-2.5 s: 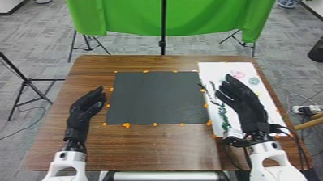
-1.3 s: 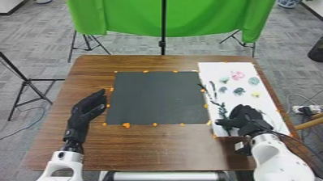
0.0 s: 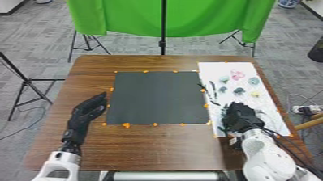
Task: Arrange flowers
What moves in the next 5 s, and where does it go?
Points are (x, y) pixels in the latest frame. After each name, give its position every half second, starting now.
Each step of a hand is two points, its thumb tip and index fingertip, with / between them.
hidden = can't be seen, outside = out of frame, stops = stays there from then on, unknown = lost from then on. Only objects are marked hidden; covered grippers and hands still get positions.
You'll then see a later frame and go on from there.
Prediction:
green leafy sprig: (226, 120) (192, 109) (144, 103) (127, 108) (126, 111) (127, 113) (128, 115) stops
left robot hand: (105, 107)/(106, 93) (87, 103)/(86, 92) (90, 106)/(89, 96) (97, 105)/(96, 94) (99, 104)/(98, 94) (100, 105)/(99, 94) (101, 105)/(99, 95) (99, 106)/(97, 96) (97, 107)/(95, 97) stops
right robot hand: (224, 122)/(226, 118) (188, 113)/(193, 107) (140, 104)/(144, 99) (124, 107)/(127, 101) (123, 110)/(128, 103) (123, 113)/(131, 105) (133, 114)/(142, 105) (178, 111)/(190, 101) (224, 107)/(237, 98) (261, 107)/(275, 98) (266, 123)/(273, 117)

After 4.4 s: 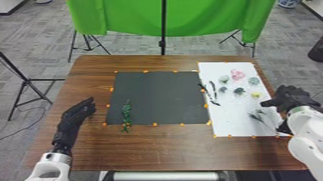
thin branching sprig with yellow-green buds: (263, 120) (263, 120) (233, 104) (176, 101) (149, 112) (142, 113) (142, 113) (144, 114) (146, 115) (147, 114) (149, 113)
left robot hand: (95, 108)/(93, 98) (95, 108)/(93, 98) (95, 108)/(93, 98) (97, 107)/(95, 97) (98, 107)/(96, 97) (99, 107)/(98, 96) (100, 107)/(99, 97) (101, 108)/(100, 97) stops
right robot hand: (260, 104)/(276, 95) (265, 120)/(273, 113) (235, 107)/(242, 102) (179, 102)/(184, 98) (153, 111)/(157, 106) (145, 111)/(151, 104) (147, 104)/(155, 98) (150, 111)/(160, 105) (150, 118)/(160, 111) (158, 114)/(168, 107) (203, 90)/(217, 82)

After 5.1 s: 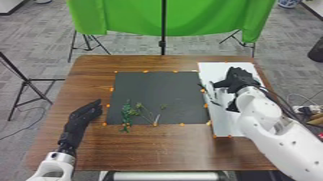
dark forked sprig: (210, 93) (210, 93) (210, 93) (211, 93) (202, 98) (185, 106) (183, 109) stops
right robot hand: (212, 85)/(227, 76) (208, 90)/(222, 81) (203, 95)/(213, 87) (208, 94)/(210, 89) (200, 98)/(203, 93) (184, 106)/(187, 101) (181, 111)/(185, 105) (178, 111)/(187, 104) (172, 114)/(181, 106) (168, 115)/(177, 108) (175, 112)/(184, 104)

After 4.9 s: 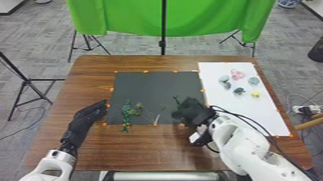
small blue flower: (227, 85) hidden hidden hidden hidden hidden (150, 77) (107, 94) (112, 100) (117, 107) (112, 109)
left robot hand: (106, 111)/(106, 100) (107, 111)/(107, 100) (107, 111)/(107, 100) (107, 111)/(108, 100) (106, 111)/(107, 100) (94, 108)/(94, 98) (71, 105)/(69, 93) (82, 104)/(79, 93) (85, 102)/(82, 91) (89, 101)/(85, 89) (90, 101)/(85, 90)
right robot hand: (172, 115)/(180, 107) (189, 104)/(197, 96) (205, 93)/(215, 85) (218, 85)/(228, 77) (217, 88)/(223, 82) (209, 86)/(212, 81) (152, 80)/(153, 74) (108, 96)/(106, 89) (113, 101)/(110, 95) (118, 107)/(115, 100) (119, 108)/(117, 99)

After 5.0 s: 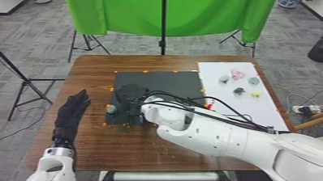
dark teal flower: (239, 91) (239, 91) (239, 91) (239, 91) (239, 91) hidden hidden hidden hidden hidden (132, 95)
left robot hand: (90, 101)/(85, 90) (90, 102)/(85, 91) (87, 106)/(82, 94) (89, 108)/(84, 96) (92, 108)/(88, 97) (93, 109)/(88, 97) (91, 108)/(86, 96) (91, 104)/(86, 93) stops
right robot hand: (119, 108)/(117, 99) (126, 88)/(127, 77) (188, 79)/(194, 68) (232, 85)/(243, 77) (235, 91)/(244, 84) (225, 91)/(228, 85) (175, 76)/(177, 70) (128, 84)/(128, 77) (130, 92)/(130, 85) (132, 82)/(135, 74) (133, 73)/(139, 64)

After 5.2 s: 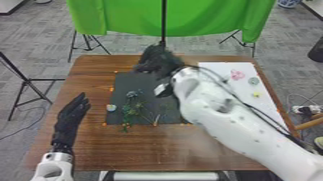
small yellow flower: (256, 95) (256, 95) (255, 94) (252, 94) (243, 93) (197, 85) (138, 102) (131, 107) (133, 107) (135, 106) (136, 106)
left robot hand: (90, 105)/(84, 93) (90, 109)/(84, 97) (91, 108)/(85, 96) (92, 109)/(86, 97) (92, 110)/(87, 98) (92, 109)/(87, 97) (95, 108)/(89, 95) stops
right robot hand: (134, 69)/(141, 59) (257, 71)/(269, 63) (249, 97)/(262, 90) (247, 96)/(255, 90) (240, 91)/(243, 87) (193, 83)/(196, 78) (135, 99)/(134, 93) (128, 104)/(126, 97) (152, 95)/(154, 87) (180, 85)/(186, 74) (208, 74)/(219, 61)

